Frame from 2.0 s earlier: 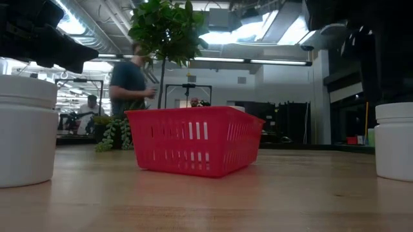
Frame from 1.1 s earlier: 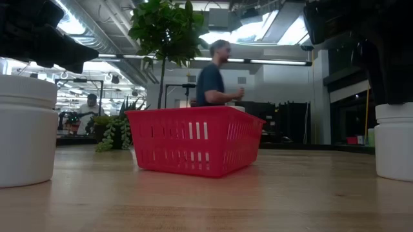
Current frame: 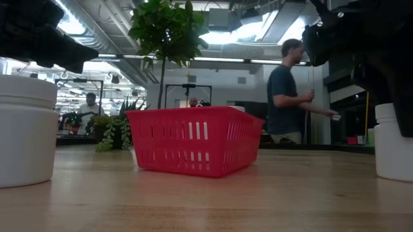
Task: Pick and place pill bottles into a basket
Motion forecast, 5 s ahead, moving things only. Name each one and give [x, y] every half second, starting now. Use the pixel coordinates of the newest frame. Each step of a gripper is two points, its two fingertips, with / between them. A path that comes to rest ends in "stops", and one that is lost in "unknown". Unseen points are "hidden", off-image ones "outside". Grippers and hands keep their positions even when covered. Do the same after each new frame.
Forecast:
white pill bottle: [405, 142] [404, 141] [382, 98] [303, 35] [233, 59] [206, 65] [190, 99] [184, 114] [180, 124] [176, 133] [175, 133]
robot's right gripper: [412, 140]/[396, 139] [407, 138]/[396, 138] [386, 90]/[373, 100] [308, 18]/[298, 40] [238, 46]/[233, 60] [211, 54]/[207, 66] [191, 86]/[190, 94] [185, 109]/[183, 114] [177, 127]/[176, 129] stops

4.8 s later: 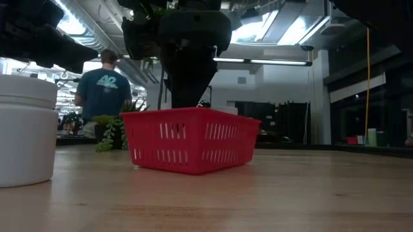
robot's right gripper: [177, 128]/[177, 130] [176, 122]/[176, 125] [184, 94]/[183, 99] [185, 62]/[188, 67] [180, 66]/[186, 72] [172, 81]/[180, 86] [181, 100]/[188, 102] [182, 101]/[189, 103] [182, 101]/[189, 103] [188, 116]/[194, 116] [187, 116]/[194, 117]

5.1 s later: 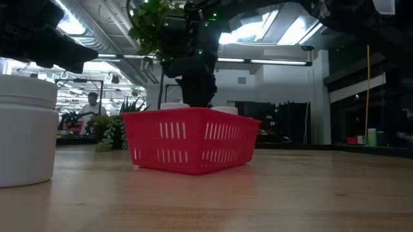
robot's right gripper: [188, 116]/[195, 118] [191, 117]/[198, 119] [222, 119]/[220, 117] [237, 114]/[228, 108] [237, 113]/[225, 108] [210, 114]/[197, 106] [203, 116]/[190, 111] [186, 115]/[178, 112] [184, 118]/[175, 117] [188, 131]/[180, 130] [195, 141]/[186, 140]

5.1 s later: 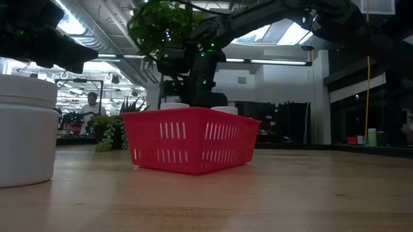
white pill bottle: hidden hidden hidden [163, 121] [163, 112] [177, 78] [209, 24] [218, 0] [213, 6] [212, 10] [208, 16]
robot's left gripper: [96, 54]/[96, 54] [96, 54]/[96, 54] [96, 55]/[96, 54] [96, 54]/[96, 54] [96, 55]/[96, 54] [96, 54]/[96, 54] [98, 44]/[98, 43] [99, 35]/[98, 34] [99, 7]/[99, 7] [101, 10]/[101, 10] [101, 11]/[100, 10]
robot's right gripper: [190, 141]/[182, 139] [185, 140]/[181, 139] [183, 142]/[178, 141] [178, 148]/[174, 147] [177, 135]/[174, 134] [178, 68]/[175, 68] outside/[212, 3] [209, 8]/[208, 13] [199, 21]/[197, 24] [203, 15]/[200, 19] [200, 24]/[197, 28]

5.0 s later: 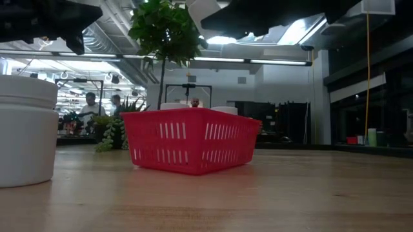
white pill bottle: [208, 16] [204, 15] [202, 13] [197, 5] [194, 2] [184, 3] [157, 10] [160, 14] [163, 11] stops
robot's left gripper: [101, 11]/[100, 10] [98, 8]/[98, 7] [89, 0]/outside outside [180, 2]/outside outside outside [176, 2]/outside [172, 10]/outside [170, 7]/outside [167, 3]/outside
robot's right gripper: [200, 24]/[197, 28] [195, 22]/[192, 27] [193, 21]/[191, 25] [188, 11]/[186, 15] outside [179, 8]/[180, 14] [147, 9]/[149, 14] [155, 24]/[156, 27] [159, 22]/[160, 24] [159, 21]/[160, 24] [157, 17]/[160, 23]

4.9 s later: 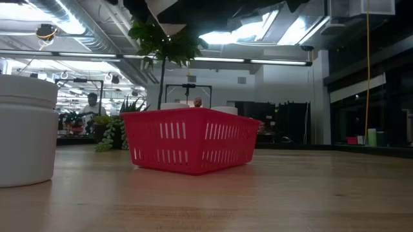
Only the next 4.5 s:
white pill bottle: [175, 133] [175, 133] [175, 133] [175, 133] [175, 133] [175, 133] [175, 133] [170, 133] [163, 133] [161, 133]
white pill bottle: [164, 9] [161, 8] [161, 5] [161, 3] [189, 26] [193, 44] [196, 62] [195, 88] [193, 116] [194, 132]
robot's left gripper: [167, 4]/outside [166, 4]/outside [165, 0]/outside outside [194, 24]/[182, 12] [215, 43]/[200, 30] [208, 63]/[192, 52] [204, 78]/[188, 69] [198, 124]/[181, 119] [203, 126]/[182, 121]
robot's right gripper: [158, 19]/[160, 23] [161, 26]/[163, 33] [181, 66]/[184, 64] [236, 39]/[239, 39] [274, 31]/[274, 34] [279, 40]/[278, 42] [278, 36]/[277, 40] stops

